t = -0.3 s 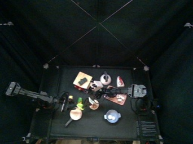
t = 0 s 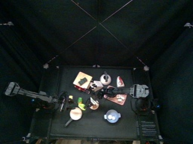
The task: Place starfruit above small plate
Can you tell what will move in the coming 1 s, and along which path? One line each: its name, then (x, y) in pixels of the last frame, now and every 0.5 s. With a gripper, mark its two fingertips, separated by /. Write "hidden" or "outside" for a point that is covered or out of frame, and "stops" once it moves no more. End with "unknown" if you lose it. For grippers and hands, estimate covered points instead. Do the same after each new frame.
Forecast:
green starfruit: (82, 107) (90, 101) (98, 98)
right gripper: (84, 108)/(83, 106) (91, 103)/(90, 101) (99, 100)/(98, 98)

